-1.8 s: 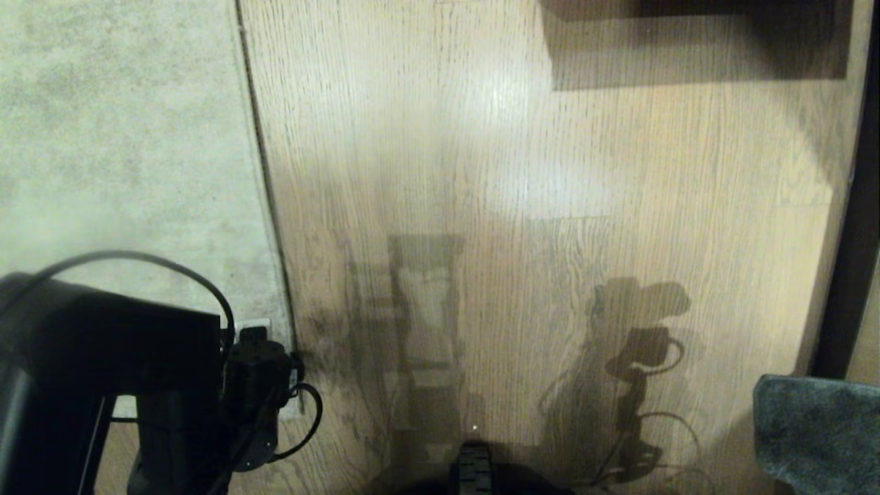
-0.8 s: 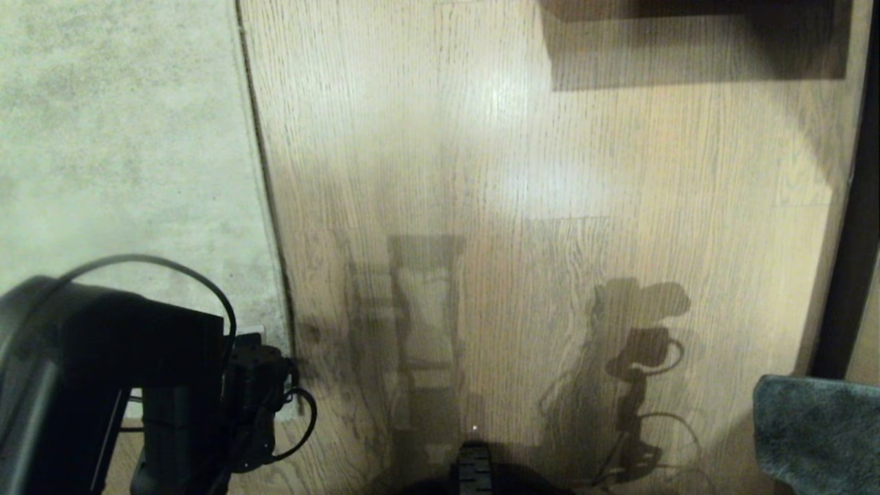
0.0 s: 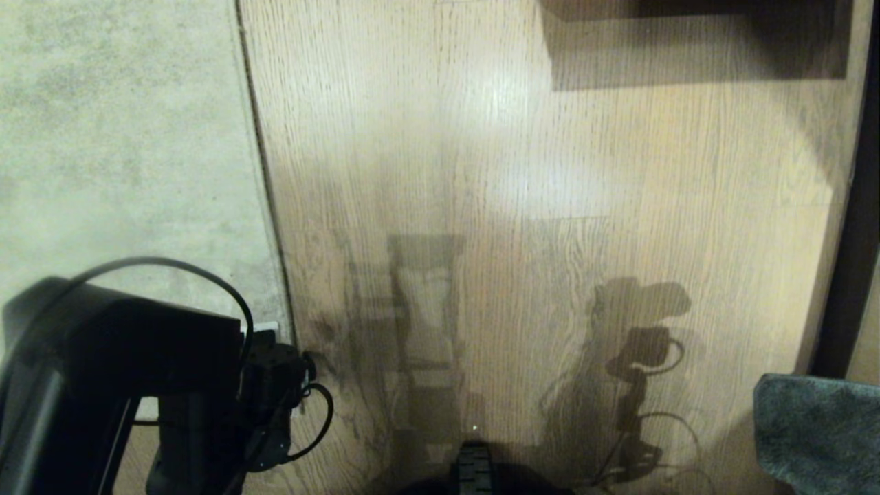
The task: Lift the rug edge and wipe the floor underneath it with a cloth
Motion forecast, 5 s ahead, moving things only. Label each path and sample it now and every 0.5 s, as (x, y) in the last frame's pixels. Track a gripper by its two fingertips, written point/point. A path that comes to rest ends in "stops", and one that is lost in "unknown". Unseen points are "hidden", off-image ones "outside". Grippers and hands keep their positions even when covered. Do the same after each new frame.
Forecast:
light grey-green rug: (137, 213) (137, 213) (136, 213) (132, 212) (129, 212) (129, 213) (129, 213) (126, 213) (118, 219) stops
robot's left gripper: (253, 376)/(315, 363) (243, 381)/(306, 367) (225, 385)/(289, 369) (188, 384)/(259, 368) (160, 360)/(236, 345) (163, 313)/(236, 301) (162, 286)/(237, 275) (142, 313)/(224, 305) (133, 368)/(218, 366) (149, 393)/(231, 395) (150, 410)/(231, 413)

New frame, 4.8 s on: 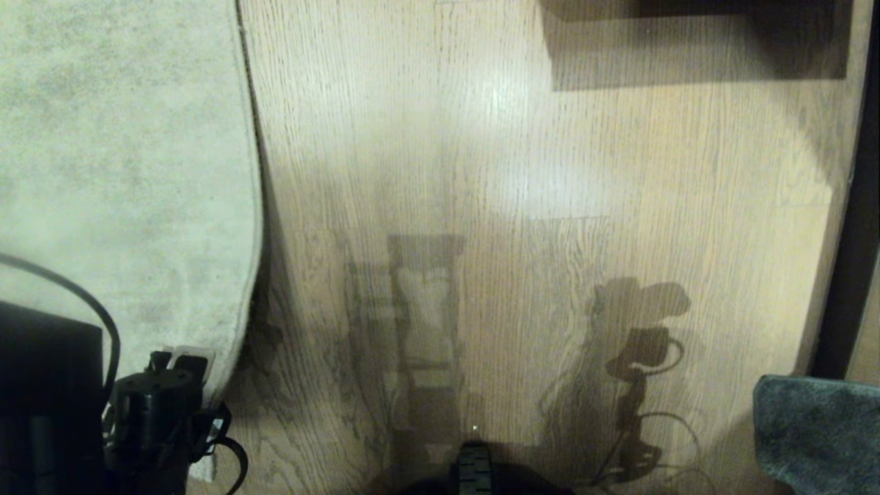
robot's left gripper: (151, 407)/(232, 411) (161, 416)/(212, 418) (186, 421)/(193, 421) (188, 416)/(194, 416) (190, 388)/(197, 388) (170, 363)/(177, 363) (155, 364)/(162, 364) (173, 389)/(180, 390) (190, 407)/(196, 408) (182, 418)/(188, 419) (138, 435)/(144, 437)

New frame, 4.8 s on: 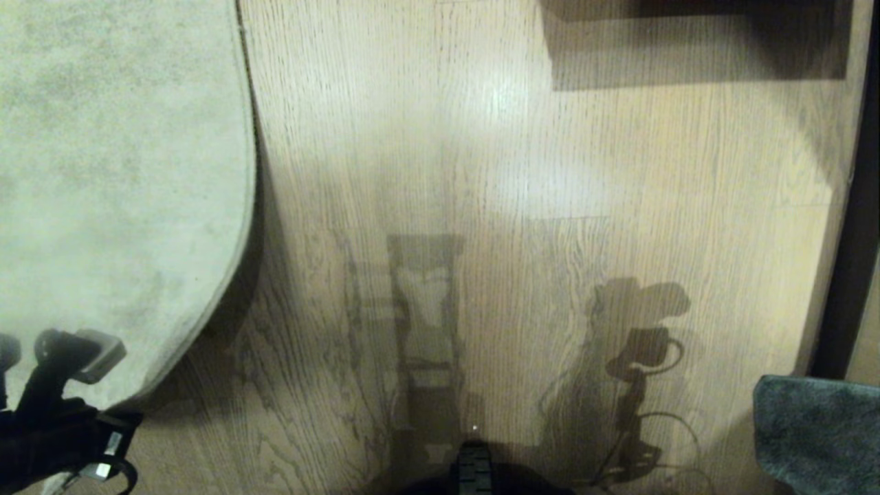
robot's left gripper: (155, 424)/(161, 425) (124, 434)/(130, 436) (117, 433)/(123, 435) (113, 434)/(120, 436) (114, 441)/(120, 443) (116, 443)/(122, 445) (116, 425)/(122, 427) (102, 412)/(108, 413) stops

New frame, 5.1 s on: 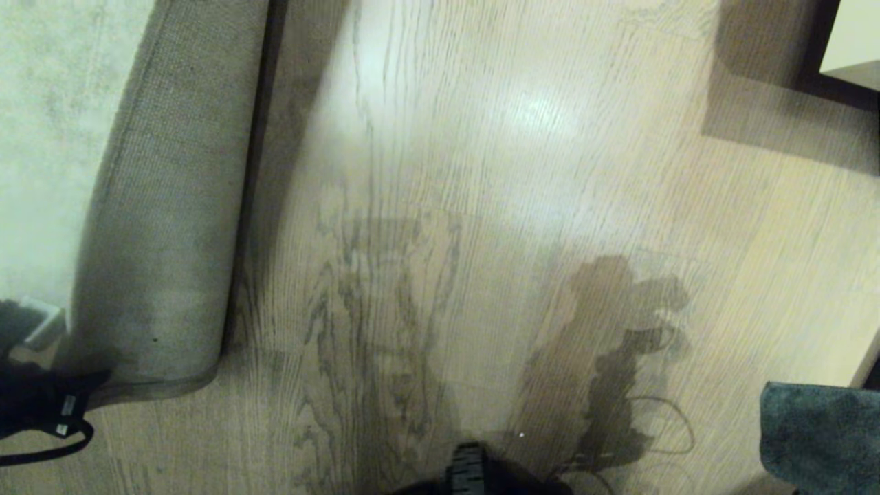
light grey-green rug: (122, 197) (124, 198) (119, 202) (102, 213) stops

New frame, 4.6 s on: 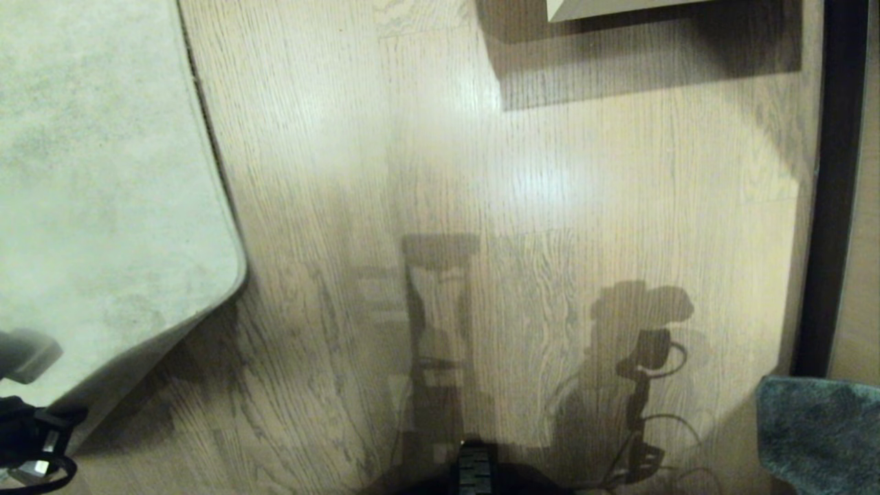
light grey-green rug: (100, 219) (100, 219) (100, 219) (118, 226) (137, 226) stops
dark teal cloth: (825, 437) (825, 437) (825, 437) (826, 439) (825, 439) (824, 437) (824, 438) (825, 437) (823, 440) (817, 445) (804, 417)
robot's left gripper: (101, 421)/(107, 422) (101, 420)/(107, 421) (103, 420)/(110, 422) (105, 421)/(112, 423) (105, 423)/(112, 425) (85, 413)/(91, 415) (60, 373)/(66, 374) (65, 365)/(71, 367) (66, 369)/(72, 371) (71, 370)/(77, 371) (74, 371)/(80, 372)

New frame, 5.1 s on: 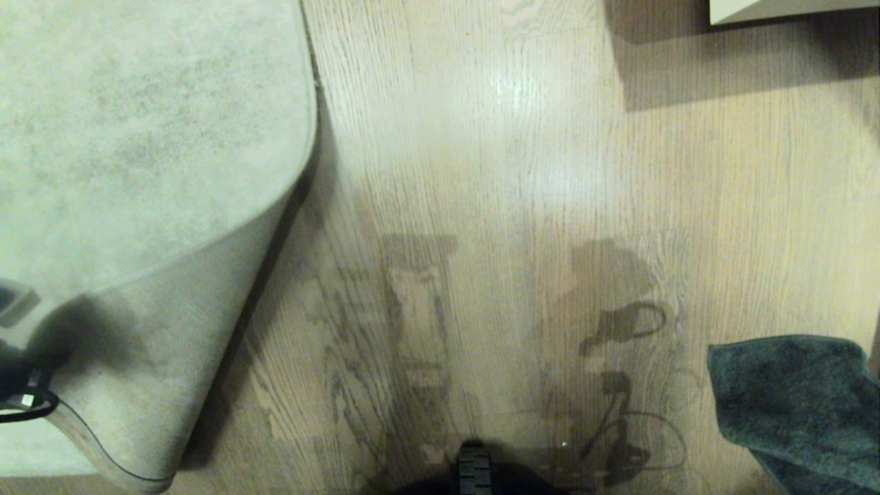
dark teal cloth: (802, 412) (708, 330) (524, 293) (382, 298) (314, 327) (290, 337) (293, 344) (305, 350) (321, 343) (321, 344) (308, 355)
robot's left gripper: (74, 371)/(80, 372) (77, 374)/(83, 375) (87, 373)/(93, 374) (88, 373)/(94, 375) (86, 372)/(92, 373) (85, 374)/(92, 375) (86, 378)/(92, 380) (88, 389)/(94, 390) (102, 391)/(108, 392) stops
robot's right gripper: outside (739, 351)/(743, 348) (530, 322)/(533, 318) (359, 324)/(364, 321) (279, 370)/(284, 366) (255, 379)/(259, 375) (257, 379)/(261, 376) (274, 394)/(278, 391) (313, 369)/(317, 366) (334, 326)/(337, 323) (312, 308)/(316, 306)

